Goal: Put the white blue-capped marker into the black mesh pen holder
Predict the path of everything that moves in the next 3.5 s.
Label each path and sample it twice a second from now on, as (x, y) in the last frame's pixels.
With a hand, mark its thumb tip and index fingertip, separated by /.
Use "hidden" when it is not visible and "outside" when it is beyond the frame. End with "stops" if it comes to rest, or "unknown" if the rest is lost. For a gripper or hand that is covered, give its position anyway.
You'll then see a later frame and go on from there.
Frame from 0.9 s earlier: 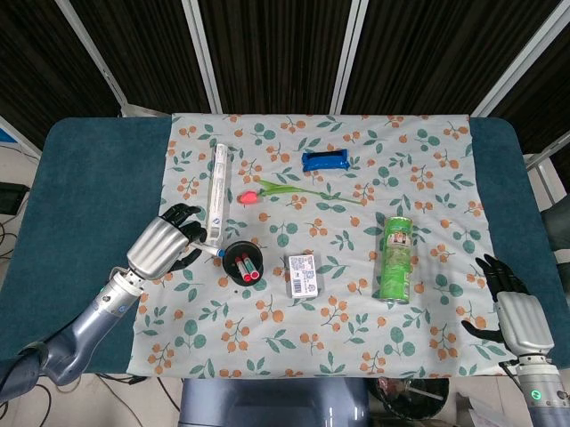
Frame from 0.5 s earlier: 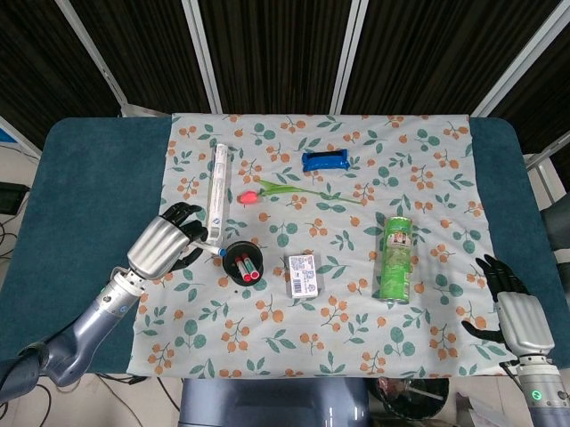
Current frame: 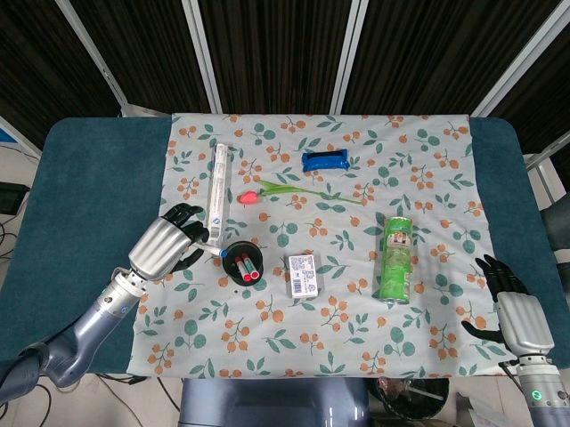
white blue-capped marker: (204, 247) (217, 247) (244, 252) (260, 248) (261, 248) (259, 256) stops
left robot hand: (202, 250)/(205, 239) (214, 251)/(217, 239) (247, 257)/(246, 245) (263, 253)/(261, 243) (264, 254)/(265, 244) (258, 263)/(266, 238) (246, 264)/(256, 231) (187, 263)/(187, 204)

